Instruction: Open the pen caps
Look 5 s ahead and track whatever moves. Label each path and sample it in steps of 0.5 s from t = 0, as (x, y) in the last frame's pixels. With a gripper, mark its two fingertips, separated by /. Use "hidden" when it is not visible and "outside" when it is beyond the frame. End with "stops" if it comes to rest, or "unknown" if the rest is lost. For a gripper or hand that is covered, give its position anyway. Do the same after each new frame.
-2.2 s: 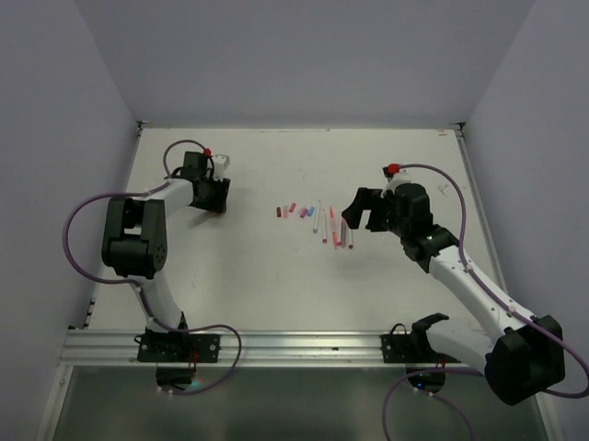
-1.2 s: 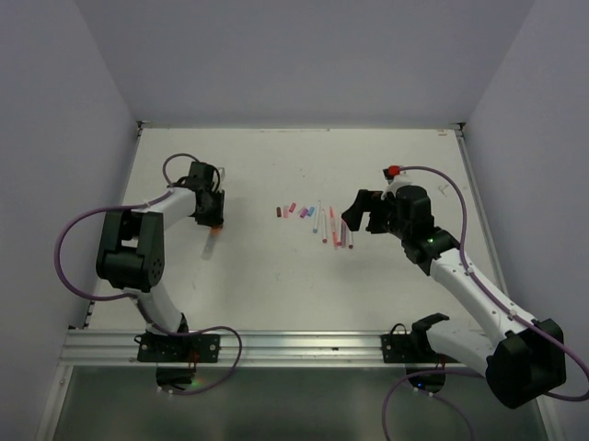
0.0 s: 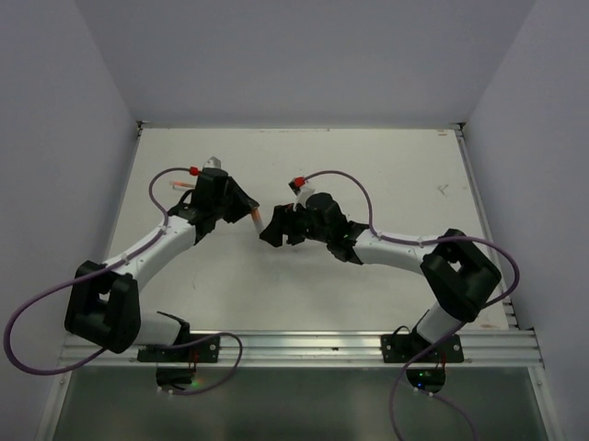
orange highlighter with grey barrel: (260, 227) (264, 223) (270, 216) (277, 209) (274, 213) (273, 212) (274, 213) (283, 248) (327, 224) (355, 222) (358, 231)
wide orange highlighter cap: (255, 213) (258, 210) (264, 200) (270, 190) (266, 193) (265, 191) (267, 191) (237, 141) hidden (265, 209) (269, 212)
robot's left gripper: (251, 208)/(257, 204) (255, 203)/(260, 200) (254, 194)/(266, 189) (265, 178)/(274, 182) (272, 182)/(277, 188) (276, 188)/(276, 189) (275, 184)/(276, 186) (247, 125)/(250, 129) (261, 144)/(265, 145) (264, 203)/(268, 203) (270, 214)/(275, 213)
robot's right gripper: (261, 235)/(279, 229) (263, 230)/(266, 229) (266, 225)/(269, 224) (274, 216)/(276, 214) (271, 219)/(273, 217) (270, 218)/(272, 216) (271, 221)/(272, 218) (285, 271)/(285, 269) (318, 225)/(322, 223) (359, 232)/(363, 232) (357, 238)/(362, 238)

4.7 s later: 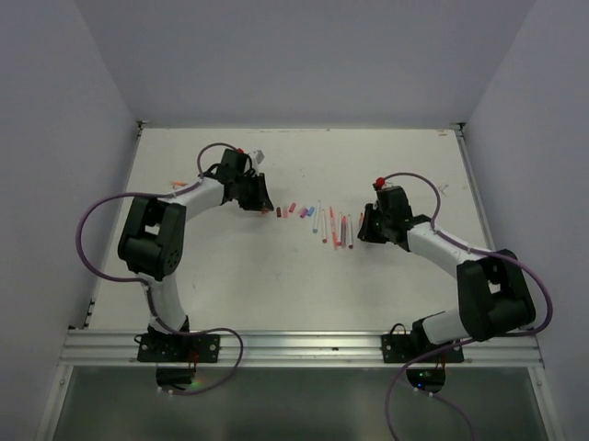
slim orange pen: (187, 186) (187, 186) hidden (187, 186) (187, 186) (187, 186) (187, 186) (185, 190) (187, 189) (233, 185) (265, 191)
slim pale orange pen cap: (175, 183) (175, 183) hidden hidden hidden (175, 183) (175, 182) (176, 181) (180, 179) (229, 171) (264, 176)
white pen with grey ends: (191, 190) (191, 190) hidden (191, 190) (191, 190) (191, 190) (191, 191) (184, 199) (184, 206) (184, 207) hidden
small grey pen cap: hidden hidden hidden (205, 192) (205, 192) (205, 192) (204, 193) (190, 209) (189, 218) (190, 219) hidden
robot's left gripper: (268, 209)/(272, 208) (269, 212)/(277, 211) (254, 202)/(272, 199) (189, 183)/(214, 171) (174, 187)/(193, 177) (167, 186)/(178, 177) (171, 184)/(178, 179) (174, 181)/(175, 180) (178, 183)/(179, 182) (226, 160)/(227, 159) (265, 172)/(266, 172)
robot's right gripper: (360, 235)/(364, 235) (356, 240)/(360, 240) (349, 229)/(370, 231) (357, 201)/(387, 203) (355, 208)/(384, 210) (354, 211)/(383, 212) (353, 211)/(383, 212) (354, 211)/(383, 212) (346, 214)/(372, 213) (309, 216)/(331, 208) (272, 213)/(291, 202)

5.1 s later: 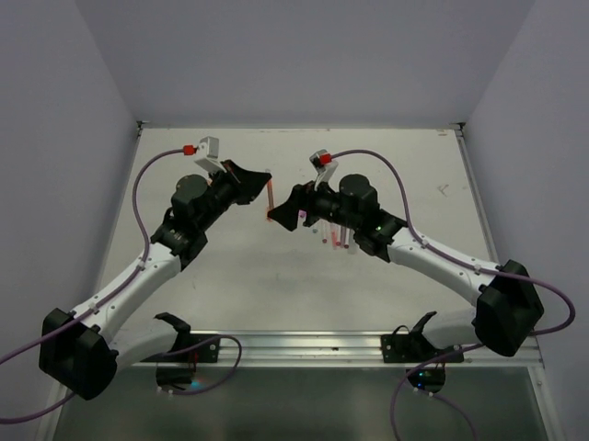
slim orange pen: (270, 192) (278, 196) (283, 203) (285, 206) (285, 206) (285, 211) (298, 223) (331, 223) (363, 228) (367, 234) (363, 238)
slim pale orange pen cap: (269, 177) (275, 180) (279, 187) (281, 190) (280, 190) (280, 193) (269, 172) hidden (260, 209) (265, 211) (266, 213)
robot's left gripper: (268, 174)/(269, 174) (274, 177)/(275, 177) (280, 177)/(291, 178) (286, 184)/(292, 185) (287, 185)/(288, 185) (287, 184)/(289, 185) (269, 159)/(272, 159) (268, 149)/(270, 148) (259, 205)/(262, 205) (265, 211)/(267, 211) (261, 210)/(270, 209)
robot's right gripper: (269, 212)/(287, 201) (271, 206)/(272, 205) (277, 214)/(279, 212) (279, 216)/(281, 215) (279, 218)/(281, 216) (277, 222)/(278, 220) (293, 231)/(295, 229) (324, 233)/(327, 232) (361, 234)/(364, 234) (362, 242)/(364, 242) (358, 241)/(365, 242)

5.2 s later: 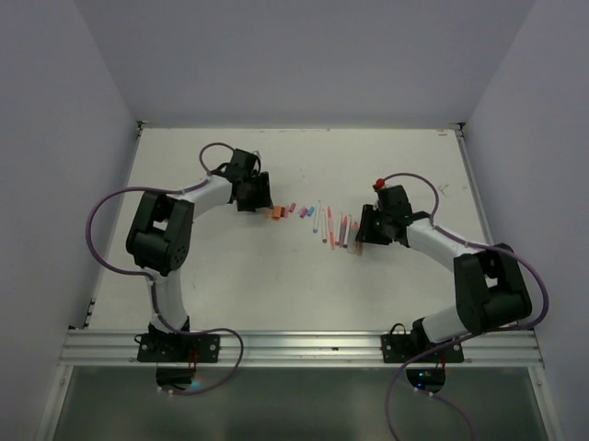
white pen with grey ends: hidden hidden (184, 207) (184, 207) (186, 207) (206, 200) (261, 194) hidden hidden hidden (310, 219)
robot's left gripper: (256, 209)/(271, 206) (211, 180)/(237, 172) (166, 202)/(185, 191) (180, 221)/(192, 214) (186, 222)/(192, 219) (205, 223)/(206, 222) (254, 205)/(254, 205) (283, 219)/(283, 220) (285, 222)/(285, 223) (283, 223)/(284, 224) (263, 191)/(283, 217)
robot's right gripper: (357, 238)/(367, 239) (356, 214)/(382, 217) (356, 213)/(383, 215) (355, 215)/(382, 217) (354, 216)/(381, 218) (350, 217)/(376, 218) (333, 201)/(353, 201) (310, 205)/(329, 205) (305, 219)/(318, 218) (307, 223)/(309, 223) (314, 224)/(316, 223)

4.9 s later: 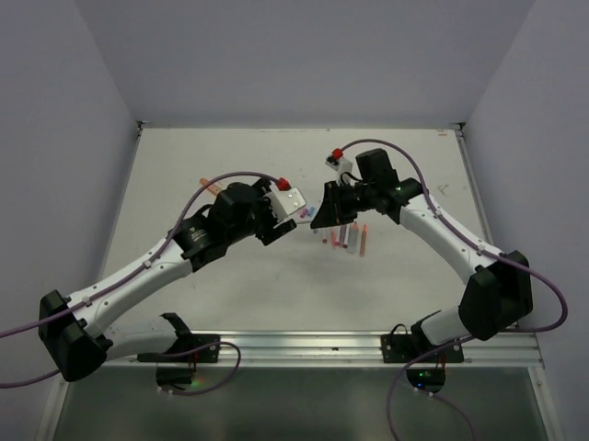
white pen with grey ends: (310, 221) (303, 206) (294, 195) (287, 194) (284, 195) (279, 198) (278, 200) (280, 202) (281, 206) (287, 222) (300, 252)
small grey pen cap: hidden (288, 201) (279, 186) (272, 184) (270, 183) (268, 183) hidden hidden hidden hidden (293, 243)
robot's left gripper: (269, 196)/(284, 222) (237, 183)/(265, 176) (260, 189)/(274, 173) (266, 181)/(273, 171) (269, 175)/(270, 173) (267, 170)/(269, 168) (273, 178)/(275, 177) (276, 178)/(278, 178) (274, 182)/(276, 182) (274, 184)/(277, 184) (241, 115)/(241, 115)
robot's right gripper: (313, 225)/(315, 225) (312, 209)/(314, 207) (297, 200)/(299, 198) (285, 204)/(288, 201) (283, 204)/(287, 200) (280, 223)/(298, 206) (271, 214)/(288, 198) (273, 213)/(275, 211) (274, 222)/(276, 219) (278, 225)/(280, 223) (302, 274)/(305, 273)

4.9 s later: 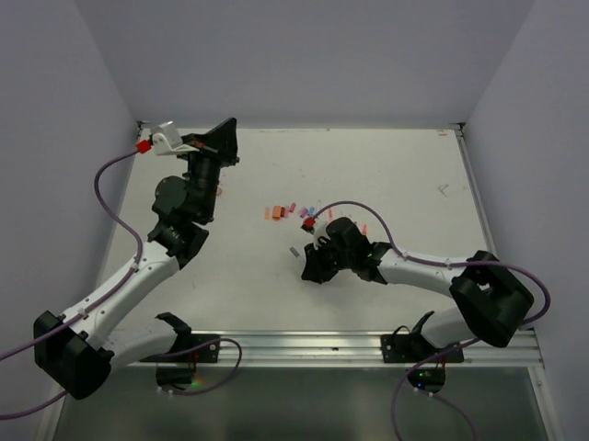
white pen with grey ends: (302, 260) (295, 228) (296, 213) (294, 210) (294, 213) (293, 214) (292, 214) (296, 239) (322, 252) (362, 237) (373, 237)
small grey pen cap: (294, 252) (289, 218) (289, 199) (287, 190) hidden hidden hidden hidden hidden hidden (260, 210)
robot's left gripper: (234, 118)/(234, 118) (265, 151)/(282, 155) (290, 184)/(302, 196) (296, 191)/(303, 199) (296, 188)/(301, 193) (296, 187)/(299, 191) (297, 189)/(298, 190) (295, 189)/(296, 190) (271, 110)/(273, 111) (269, 180)/(271, 180) (261, 207)/(264, 207)
robot's right gripper: (302, 275)/(304, 273) (293, 247)/(296, 245) (286, 225)/(288, 222) (284, 220)/(285, 218) (282, 221)/(283, 219) (282, 223)/(283, 221) (281, 225)/(283, 223) (282, 232)/(283, 229) (303, 264)/(305, 262) (361, 229)/(365, 230) (367, 241)/(370, 242)

